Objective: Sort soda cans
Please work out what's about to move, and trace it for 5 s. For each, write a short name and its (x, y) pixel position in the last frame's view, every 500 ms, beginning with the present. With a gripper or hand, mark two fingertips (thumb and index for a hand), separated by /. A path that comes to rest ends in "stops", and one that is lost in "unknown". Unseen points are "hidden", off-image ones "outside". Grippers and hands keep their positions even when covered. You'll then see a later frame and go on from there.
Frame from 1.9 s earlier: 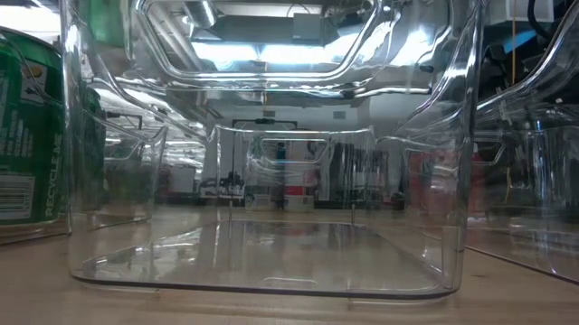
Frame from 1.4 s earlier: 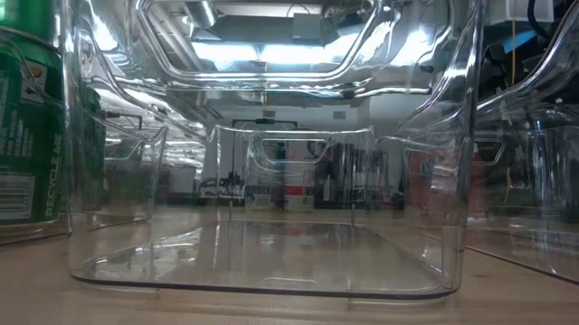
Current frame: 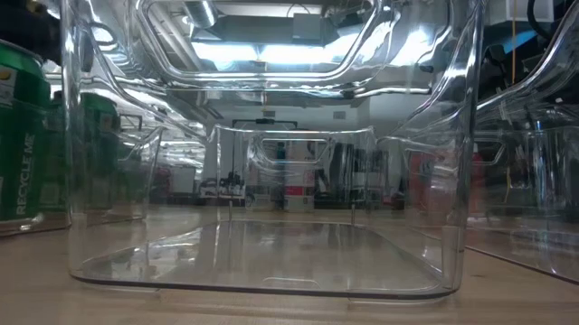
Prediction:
green soda can: (32, 153) (38, 159) (42, 159) (47, 159) stops
green soda can: (90, 153) (100, 155) (104, 156) stops
left robot hand: (50, 90)/(14, 99) (72, 122)/(32, 131) (80, 122)/(43, 135) (101, 54)/(52, 95) (138, 59)/(113, 54) (172, 90)/(146, 81) (157, 104)/(158, 85) (159, 112)/(174, 98) (148, 113)/(182, 113) (141, 121)/(181, 128) (136, 131)/(179, 144)
robot's left gripper: outside/(16, 137) (25, 159)/(46, 163) (28, 145)/(48, 143) (39, 97)/(60, 102) (116, 77)/(141, 72) (154, 88)/(182, 87) (125, 102)/(155, 109) (122, 118)/(153, 126) (117, 125)/(147, 138) (113, 134)/(140, 150) (111, 144)/(136, 162)

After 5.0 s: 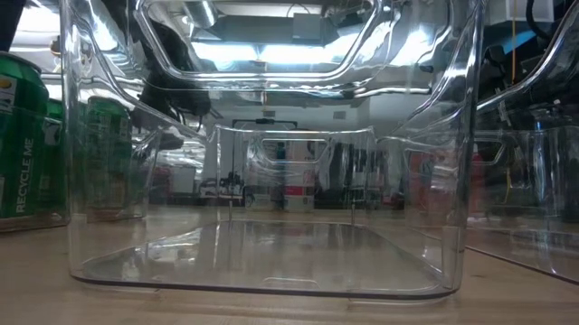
left robot hand: (136, 131)/(179, 144) (136, 131)/(180, 145) (136, 131)/(182, 145) (137, 126)/(187, 138) (138, 122)/(186, 134) (134, 122)/(182, 142) (134, 129)/(180, 150) (135, 130)/(182, 149) (137, 131)/(184, 148) (140, 132)/(187, 145) (143, 133)/(178, 150)
robot's left gripper: (111, 144)/(136, 162) (114, 152)/(140, 168) (116, 152)/(141, 169) (118, 144)/(144, 160) (112, 135)/(139, 151) (107, 140)/(132, 159) (107, 153)/(132, 171) (112, 158)/(138, 174) (118, 161)/(144, 176) (118, 160)/(144, 174) (125, 158)/(152, 170)

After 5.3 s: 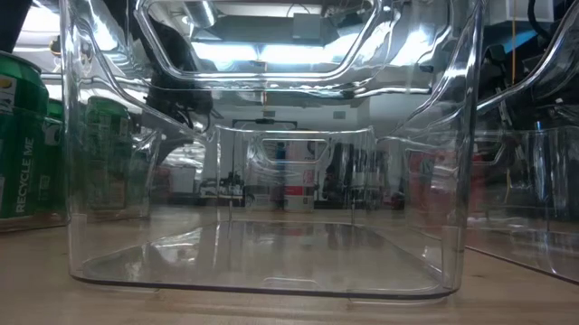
green soda can: (134, 172) (134, 172) (134, 172) (135, 169) (143, 149) (155, 94) (107, 44) (33, 13) (0, 5) hidden hidden
left robot hand: (143, 133)/(161, 161) (138, 136)/(159, 164) (133, 145)/(160, 170) (128, 147)/(160, 172) (128, 131)/(163, 153) (133, 84)/(178, 84) (84, 24)/(136, 12) (32, 0)/(81, 0) outside (23, 68)/(0, 81) (23, 77)/(0, 81)
robot's left gripper: (125, 155)/(152, 167) (123, 161)/(153, 169) (125, 175)/(155, 183) (132, 178)/(156, 184) (141, 147)/(164, 149) (153, 100)/(175, 90) (119, 64)/(138, 38) (19, 35)/(40, 3) outside outside outside

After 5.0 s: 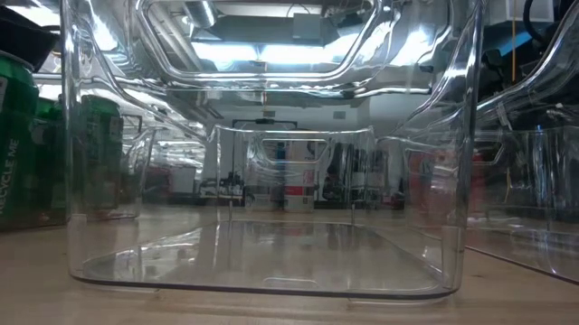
left robot hand: (23, 77)/(0, 81) (36, 31)/(0, 33) (52, 24)/(9, 16) (91, 17)/(59, 5) (118, 35)/(126, 27) (144, 52)/(193, 50) (169, 66)/(217, 59) (179, 70)/(217, 64) stops
right robot hand: outside outside outside (489, 103)/(466, 75) (423, 96)/(400, 69) (357, 90)/(334, 62) (310, 101)/(298, 90) (300, 116)/(289, 111) (298, 125)/(288, 119) (306, 119)/(292, 115) (316, 129)/(299, 125)
robot's left gripper: outside outside (127, 21)/outside (164, 36)/(179, 19) (201, 53)/(210, 39) (208, 52)/(221, 42) (205, 69)/(217, 63) stops
robot's right gripper: (435, 136)/(426, 105) (435, 136)/(426, 105) (432, 124)/(425, 94) (428, 111)/(424, 86) (399, 86)/(396, 63) (333, 74)/(324, 54) (298, 98)/(288, 85) (296, 114)/(288, 106) (291, 120)/(281, 115) (298, 114)/(287, 110) (306, 128)/(292, 123)

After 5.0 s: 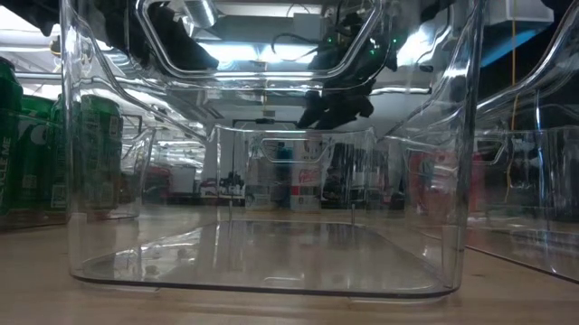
tall white can with red band: (306, 171) (306, 171) (306, 171) (306, 171) (305, 170) (303, 170) (300, 170) (312, 129) (325, 88) (337, 47) (332, 79)
right robot hand: (316, 129)/(299, 125) (312, 128)/(293, 123) (317, 139)/(300, 128) (325, 159)/(305, 141) (324, 166)/(300, 155) (319, 164)/(293, 153) (315, 162)/(286, 152) (328, 118)/(296, 108) (341, 73)/(305, 65) (355, 29)/(315, 22) (351, 66)/(303, 62)
robot's right gripper: (306, 128)/(292, 123) (304, 125)/(287, 118) (306, 133)/(293, 128) (302, 144)/(290, 138) (302, 161)/(292, 153) (297, 157)/(285, 148) (292, 162)/(281, 154) (295, 127)/(285, 120) (318, 56)/(299, 52) (340, 21)/(308, 19) (343, 41)/(304, 42)

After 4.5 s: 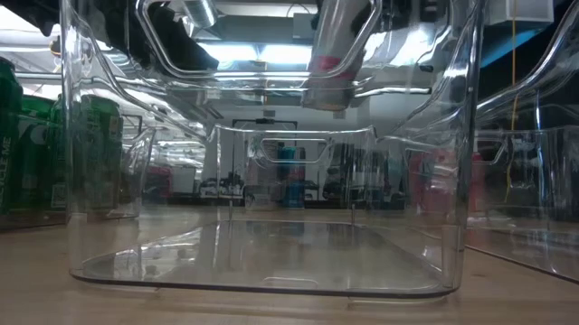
tall white can with red band: (337, 47) (332, 79) (327, 110) (318, 134) (314, 145) stops
right robot hand: (355, 29)/(315, 22) (351, 66)/(303, 62) (346, 104)/(291, 103) (341, 123)/(282, 117) (344, 102)/(280, 94) (346, 71)/(287, 60) (339, 74)/(291, 61) (333, 76)/(295, 63) (313, 99)/(278, 90) (296, 129)/(263, 123) (298, 144)/(271, 133)
robot's right gripper: (340, 21)/(308, 19) (343, 41)/(304, 42) (328, 90)/(286, 89) (327, 114)/(274, 109) (330, 95)/(275, 89) (316, 54)/(279, 46) (287, 76)/(277, 65) (277, 98)/(276, 86) (262, 101)/(266, 91) (252, 122)/(259, 114) (252, 142)/(260, 133)

